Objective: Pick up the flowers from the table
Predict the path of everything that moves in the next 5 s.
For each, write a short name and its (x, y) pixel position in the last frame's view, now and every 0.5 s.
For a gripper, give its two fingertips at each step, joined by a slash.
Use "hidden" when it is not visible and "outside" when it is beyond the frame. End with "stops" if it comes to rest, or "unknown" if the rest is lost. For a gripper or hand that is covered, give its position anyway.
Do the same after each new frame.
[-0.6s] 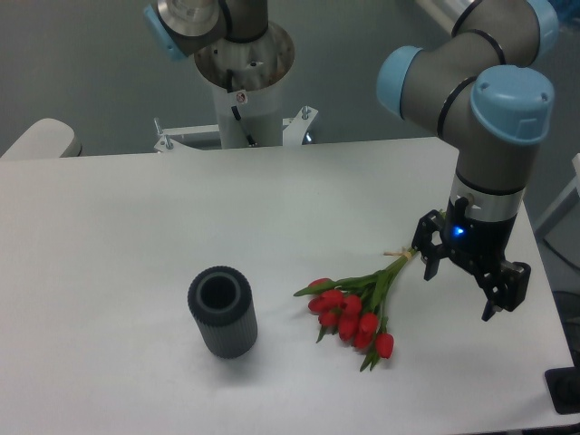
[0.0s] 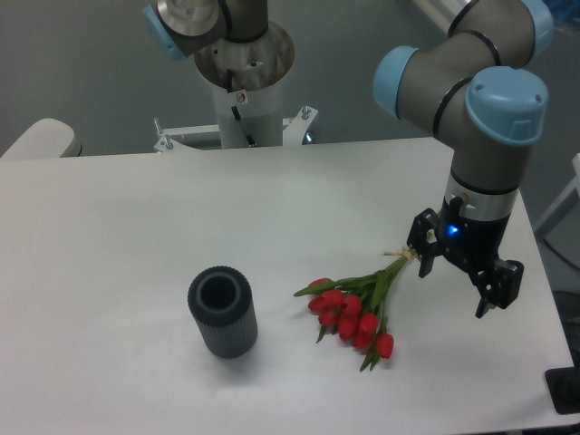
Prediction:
bouquet of red tulips: (364, 301) (364, 301) (364, 301) (364, 301) (364, 301) (364, 301) (364, 301) (364, 301) (363, 302) (367, 308) (373, 325)
gripper: (479, 311)/(427, 274) (459, 306)/(407, 272) (436, 292)/(390, 262) (413, 289)/(369, 263) (413, 288)/(371, 262) (404, 290)/(365, 262) (398, 291)/(360, 263) (387, 300)/(351, 271) (379, 299)/(364, 288) (381, 301)/(370, 293) (392, 323)/(380, 314)

